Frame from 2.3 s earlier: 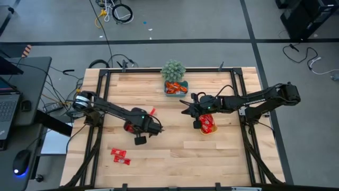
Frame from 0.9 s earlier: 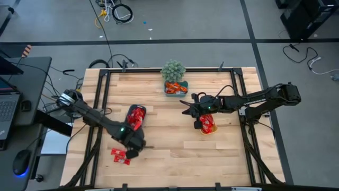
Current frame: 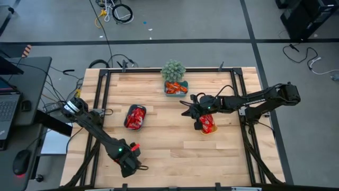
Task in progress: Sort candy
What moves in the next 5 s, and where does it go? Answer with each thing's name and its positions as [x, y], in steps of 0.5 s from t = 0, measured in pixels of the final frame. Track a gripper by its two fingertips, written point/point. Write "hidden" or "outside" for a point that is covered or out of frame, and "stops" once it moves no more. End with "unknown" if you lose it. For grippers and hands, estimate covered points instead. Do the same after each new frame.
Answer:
red wrapped candy: hidden hidden hidden hidden [193, 118] [195, 118] [200, 119] [202, 120] stops
robot's left gripper: [125, 158]/[127, 164] [124, 159]/[125, 165] [129, 162]/[129, 163] [166, 137]/[166, 137] [190, 116]/[190, 116] [194, 115]/[194, 115] [202, 121]/[202, 121] [201, 122]/[201, 122] [203, 122]/[203, 122] [204, 119]/[204, 121] [203, 117]/[203, 121]
robot's right gripper: [182, 115]/[182, 115] [182, 115]/[182, 115] [182, 115]/[182, 115] [193, 107]/[193, 107] [207, 103]/[207, 103] [215, 115]/[215, 115] [212, 124]/[212, 124] [208, 126]/[208, 126] [206, 123]/[206, 123] [211, 115]/[211, 115] [207, 116]/[207, 116]

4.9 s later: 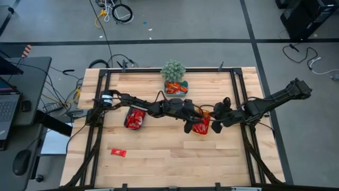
red wrapped candy: [119, 152] [119, 152] [119, 152] hidden hidden hidden hidden hidden hidden [183, 123] [192, 122]
robot's left gripper: [203, 117]/[203, 122] [181, 124]/[181, 125] [142, 143]/[142, 143] [133, 148]/[133, 152] [122, 148]/[122, 155] [119, 150]/[119, 158] [119, 148]/[118, 156] [123, 154]/[123, 155] [153, 137]/[153, 138] [183, 123]/[183, 124] [191, 118]/[191, 119]
robot's right gripper: [209, 115]/[209, 115] [201, 120]/[201, 120] [198, 119]/[198, 119] [197, 117]/[197, 117] [197, 117]/[197, 117] [197, 117]/[197, 117] [197, 117]/[197, 117] [197, 117]/[197, 117] [200, 114]/[200, 114] [214, 128]/[214, 128] [202, 132]/[202, 132]

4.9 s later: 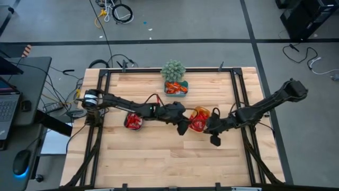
red wrapped candy: [200, 120] [199, 119] [198, 118] [198, 118] [197, 118] [196, 117] [197, 115] [197, 114] [197, 111] [198, 106] [198, 101]
red wrapped candy: [192, 122] [193, 120] [194, 119] [194, 120] [194, 120] [193, 119] [194, 117] [194, 115] [194, 112] [194, 107] [195, 102]
yellow candy tray: [200, 119] [198, 118] [198, 118] [197, 118] [196, 117] [197, 116] [198, 115] [199, 113] [200, 111] [201, 107] [202, 102]
robot's left gripper: [190, 121]/[191, 122] [190, 112]/[191, 113] [194, 114]/[195, 116] [192, 111]/[194, 115] [191, 120]/[191, 120] [173, 113]/[173, 113] [167, 113]/[167, 113] [166, 116]/[166, 116] stops
robot's right gripper: [205, 133]/[205, 133] [198, 130]/[198, 130] [199, 128]/[199, 128] [197, 121]/[197, 121] [199, 132]/[199, 132] [186, 131]/[186, 131] [184, 116]/[184, 116] [193, 113]/[193, 113] [201, 127]/[201, 127] [196, 120]/[196, 120] [200, 116]/[200, 116]

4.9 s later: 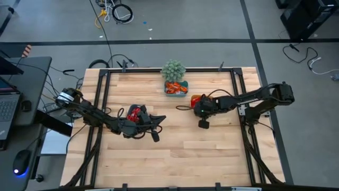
red wrapped candy: [198, 101] [198, 99] [199, 93] [199, 91] [199, 89] stops
red wrapped candy: [194, 102] [195, 100] [195, 94] [195, 92] [195, 90] stops
yellow candy tray: [202, 103] [202, 100] [202, 94] [202, 92] [202, 90] stops
dark gray candy tray: [136, 117] [136, 117] [136, 117] [136, 117] [136, 117] [136, 117] [136, 116] [141, 110] [144, 108] [144, 108] [145, 105]
robot's left gripper: [166, 116]/[166, 116] [166, 116]/[166, 116] [166, 116]/[166, 116] [166, 116]/[166, 116] [166, 120]/[166, 120] [144, 137]/[144, 137] [127, 133]/[127, 133] [128, 115]/[128, 115] [133, 111]/[133, 111] [149, 126]/[149, 126] [137, 113]/[137, 113]
robot's right gripper: [197, 115]/[197, 115] [203, 113]/[203, 113] [203, 106]/[203, 106] [203, 101]/[203, 101] [201, 99]/[201, 99] [199, 102]/[199, 102] stops

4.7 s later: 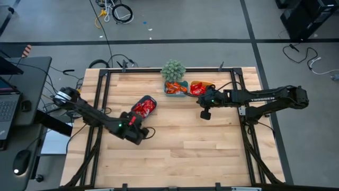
dark gray candy tray: [144, 108] [147, 103] [150, 98] [153, 93] [152, 92] stops
robot's left gripper: [143, 122]/[143, 122] [136, 108]/[136, 108] [141, 100]/[141, 100] [156, 109]/[156, 109] [156, 103]/[156, 103] [155, 99]/[155, 99] [154, 103]/[154, 103] [144, 100]/[144, 100] [143, 98]/[143, 98] [157, 106]/[157, 106] [157, 107]/[157, 107]
robot's right gripper: [197, 103]/[197, 103] [196, 103]/[196, 103] [196, 102]/[196, 102] [196, 102]/[196, 102] [196, 102]/[196, 102] [203, 102]/[203, 102] [209, 105]/[209, 105] [212, 98]/[212, 98] [210, 95]/[210, 95] [200, 100]/[200, 100] [203, 101]/[203, 101]

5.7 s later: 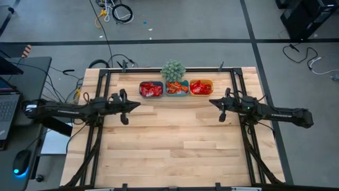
robot's left gripper: [141, 104]/[141, 104] [139, 106]/[139, 106] [136, 102]/[136, 102] [132, 102]/[132, 102] stops
robot's right gripper: [209, 101]/[209, 101] [212, 102]/[212, 102] [213, 100]/[213, 100] [211, 104]/[211, 104] [211, 103]/[211, 103] [213, 95]/[213, 95] stops

